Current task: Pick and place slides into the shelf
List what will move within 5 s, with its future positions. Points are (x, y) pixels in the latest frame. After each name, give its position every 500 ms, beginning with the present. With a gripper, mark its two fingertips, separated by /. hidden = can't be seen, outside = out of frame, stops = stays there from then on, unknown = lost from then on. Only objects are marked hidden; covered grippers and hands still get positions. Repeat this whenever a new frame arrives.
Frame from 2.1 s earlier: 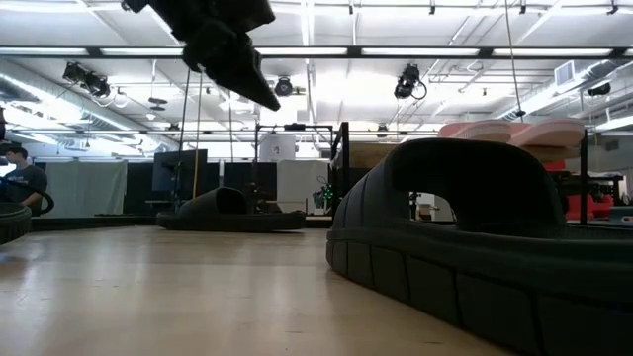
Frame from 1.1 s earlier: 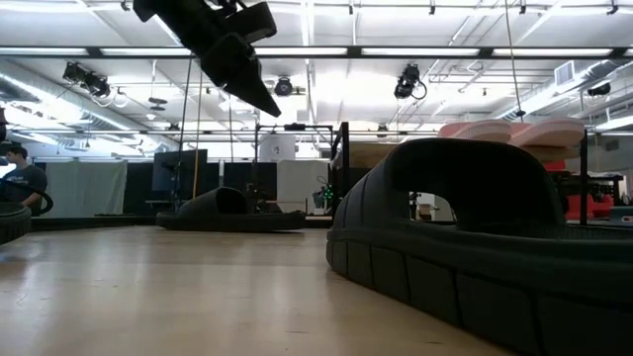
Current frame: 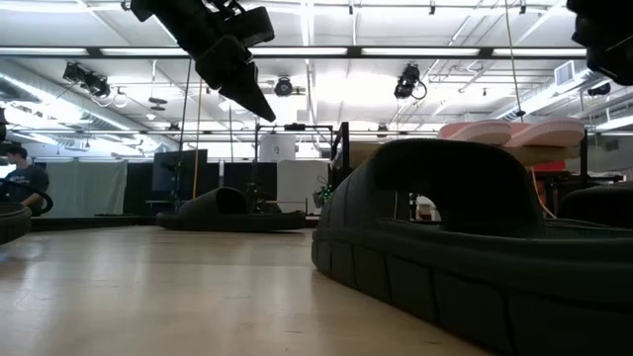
black slide sandal: (605, 220) (611, 218) (609, 218) (608, 218) (607, 218) (556, 123) (493, 21) (454, 22) (448, 49) (439, 73) (427, 103)
black slide sandal: (479, 247) (479, 247) (479, 247) (479, 247) (479, 247) (447, 244) (415, 241) stops
robot's left gripper: (274, 120)/(274, 120) (275, 120)/(274, 120) (274, 121)/(274, 121) (274, 120)/(274, 120) (273, 121)/(273, 121) (273, 121)/(273, 121) (271, 120)/(271, 120) (265, 83)/(265, 83) (262, 71)/(262, 71) stops
robot's right gripper: outside outside outside outside outside outside outside (405, 2)/(406, 3) (412, 34)/(414, 35) (403, 68)/(405, 68) (392, 99)/(393, 100)

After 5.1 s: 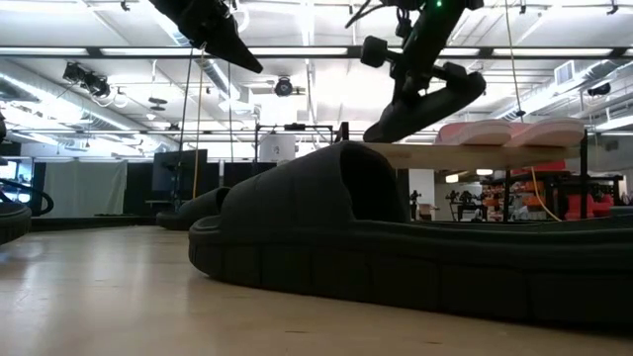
black slide sandal: (424, 109) (416, 107) (408, 106) (414, 111) (421, 117) (427, 123) (427, 123) (427, 123) (427, 123) (417, 125) (417, 126)
robot's left gripper: (262, 71)/(262, 71) (258, 76)/(258, 76) (256, 78)/(256, 78) (256, 79)/(256, 79) (256, 79)/(256, 79) (256, 79)/(256, 79) (256, 79)/(256, 78) (253, 82)/(253, 81) (253, 81)/(253, 81) (253, 82)/(253, 81) (248, 87)/(248, 86)
robot's right gripper: (393, 102)/(395, 103) (385, 115)/(390, 117) (375, 91)/(385, 96) (398, 102)/(408, 106) (407, 73)/(415, 76) outside/(446, 10) (485, 67)/(477, 62) (495, 86)/(486, 82) (488, 102)/(477, 97) (468, 103)/(460, 98) (477, 116)/(467, 111)

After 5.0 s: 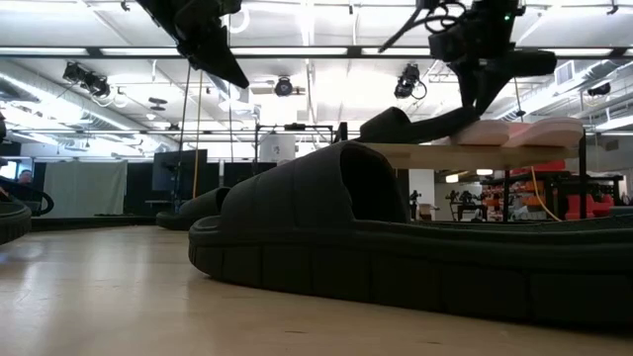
black slide sandal: (417, 126) (417, 117) (416, 107) (420, 115) (422, 126) (420, 132) stops
robot's left gripper: (248, 87)/(248, 86) (248, 87)/(248, 86) (248, 87)/(248, 86) (248, 87)/(248, 86) (248, 87)/(248, 87) (248, 87)/(248, 87) (246, 89)/(246, 88) (245, 79)/(245, 78) (244, 78)/(244, 77) (244, 81)/(243, 80) (254, 121)/(245, 112)
robot's right gripper: (477, 116)/(467, 111) (471, 119)/(469, 118) (453, 98)/(453, 98) (424, 97)/(424, 97) (436, 117)/(437, 117) (437, 120)/(441, 118) (441, 103)/(445, 103) (509, 35)/(496, 48) (578, 110)/(545, 114) (519, 126)/(495, 124) (495, 142)/(479, 143)

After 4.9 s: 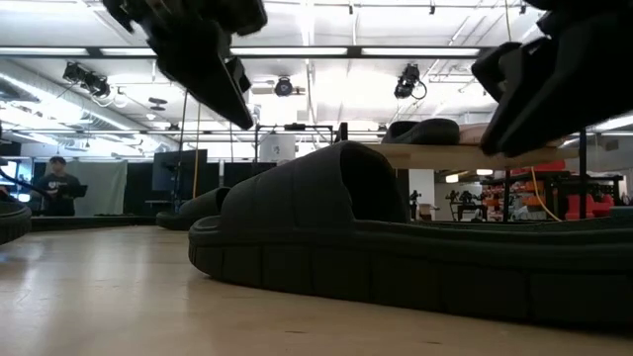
black slide sandal: (415, 241) (415, 241) (415, 242) (413, 245) (415, 236) (429, 207) (422, 185) (385, 194) (374, 224) (373, 214) (377, 225)
robot's left gripper: (249, 126)/(244, 120) (243, 87)/(229, 36) (278, 197)/(289, 147) (265, 197)/(269, 130) (302, 191)/(299, 117) (324, 139)/(323, 134) (320, 127)/(320, 125) (257, 136)/(256, 134) (267, 183)/(260, 161) (296, 30)/outside outside
robot's right gripper: (500, 150)/(482, 150) (487, 137)/(477, 143) (484, 133)/(480, 145) (501, 121)/(496, 135) (492, 113)/(489, 128) (492, 113)/(489, 128) (494, 113)/(491, 129) (489, 110)/(486, 125) (435, 95)/(435, 109) outside (541, 159)/(496, 138)

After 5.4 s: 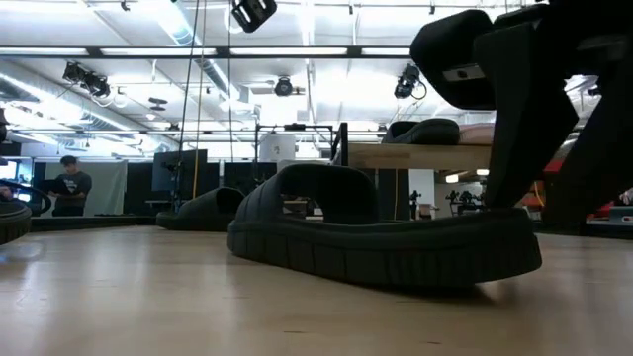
black slide sandal: (381, 233) (373, 217) (366, 200) (362, 72) (377, 54) (380, 108) (375, 126) (373, 130) stops
robot's right gripper: (548, 216)/(497, 204) (505, 257)/(466, 239) (476, 226)/(468, 223) outside (361, 57)/(361, 57) (390, 118)/(389, 118) (381, 127)/(380, 127) (380, 133)/(380, 133) (384, 120)/(382, 118) (394, 50)/(393, 53) outside/(405, 8)

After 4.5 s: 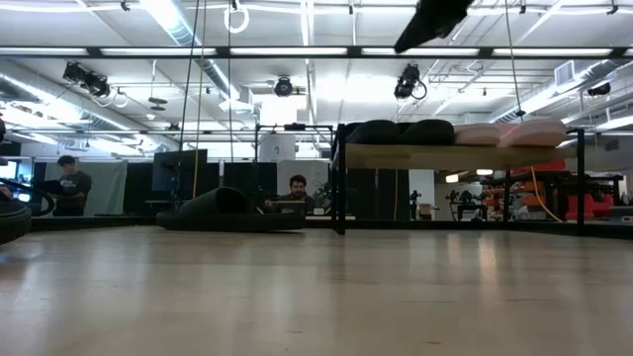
black slide sandal: (12, 222) (12, 222) (12, 222) (12, 222) (12, 222) (40, 222) (69, 219) (99, 216) (118, 217) (141, 206) (173, 160)
robot's left gripper: outside outside (81, 19)/outside outside outside outside (48, 150)/(41, 147) (83, 122)/(45, 123) (121, 172)/(71, 189) (169, 165)/(149, 175) (244, 107)/(244, 108)
robot's right gripper: (394, 50)/(393, 53) outside/(405, 8) (418, 1)/(405, 19) (419, 2)/(405, 19) (402, 22)/(388, 32) (372, 50)/(365, 57) (368, 54)/(362, 62) (369, 53)/(363, 61) (372, 47)/(368, 60) (398, 17)/(390, 34) (402, 14)/(393, 31)

